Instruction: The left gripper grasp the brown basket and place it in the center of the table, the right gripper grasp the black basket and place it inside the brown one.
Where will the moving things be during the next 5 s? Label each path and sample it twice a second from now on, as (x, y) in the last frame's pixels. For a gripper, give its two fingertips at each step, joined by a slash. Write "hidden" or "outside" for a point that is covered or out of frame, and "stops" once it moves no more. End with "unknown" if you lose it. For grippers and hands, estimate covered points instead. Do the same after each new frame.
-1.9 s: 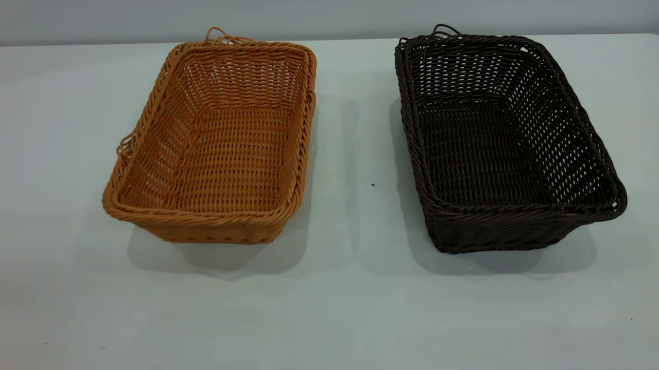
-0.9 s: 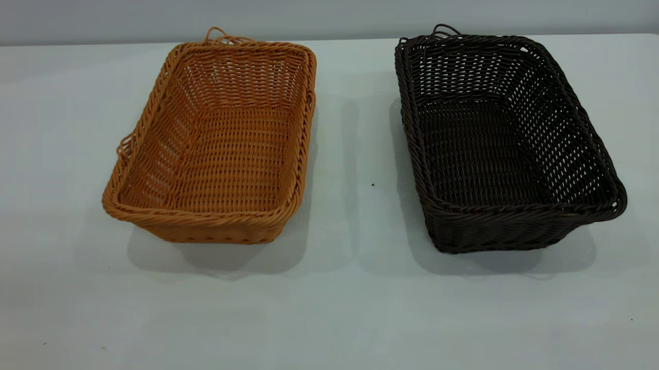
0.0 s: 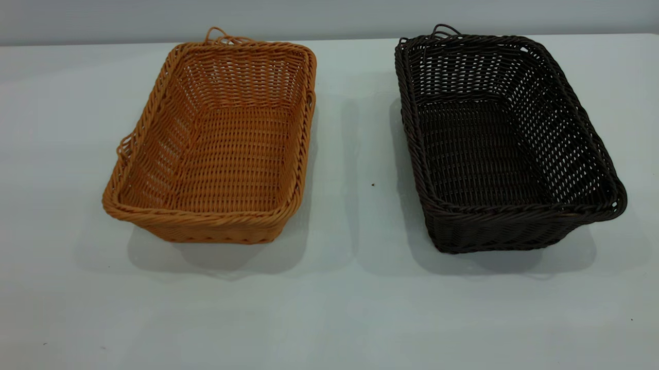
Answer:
brown wicker basket: (217, 142) (217, 142) (217, 142) (217, 142) (217, 142) (214, 119) (211, 96) (206, 93) (200, 102) (248, 126) (346, 167)
black wicker basket: (500, 143) (500, 143) (500, 143) (500, 143) (500, 143) (500, 143) (500, 143) (488, 131) (467, 112) (611, 7) (616, 4)
left gripper: outside outside (21, 23)/(80, 26) (123, 93)/(167, 98) (137, 122)/(179, 128) (143, 88)/(174, 94) (149, 55)/(169, 59) (152, 44)/(167, 48) (153, 48)/(167, 53) (230, 62)/(246, 69) (344, 101)/(359, 112)
right gripper: outside outside outside outside outside outside (522, 179)/(568, 244) (537, 164)/(571, 209) (561, 139)/(577, 152) outside outside

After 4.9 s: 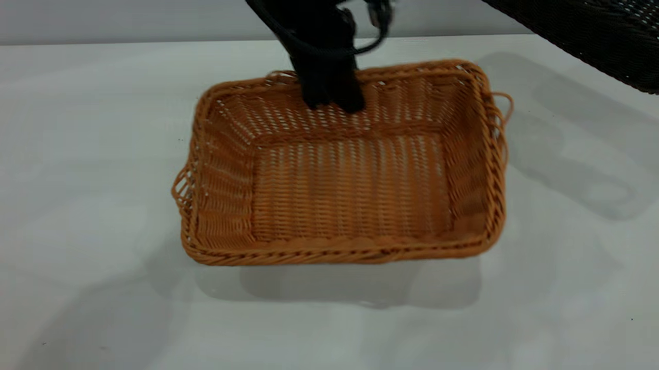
brown wicker basket: (343, 165) (362, 176) (362, 176) (362, 176) (364, 177) stops
black wicker basket: (616, 4) (611, 5) (502, 36) (396, 66) (382, 106) (371, 138) (370, 146) stops
left gripper: (342, 101)/(356, 111) (353, 103)/(369, 113) (248, 51)/(276, 60) (147, 1)/(187, 8) (147, 2)/(187, 9) (147, 2)/(187, 10) outside outside outside outside outside
right gripper: outside outside outside (530, 58)/(555, 61) (512, 91)/(537, 93) (495, 106)/(526, 112) (482, 81)/(535, 102) outside outside outside outside

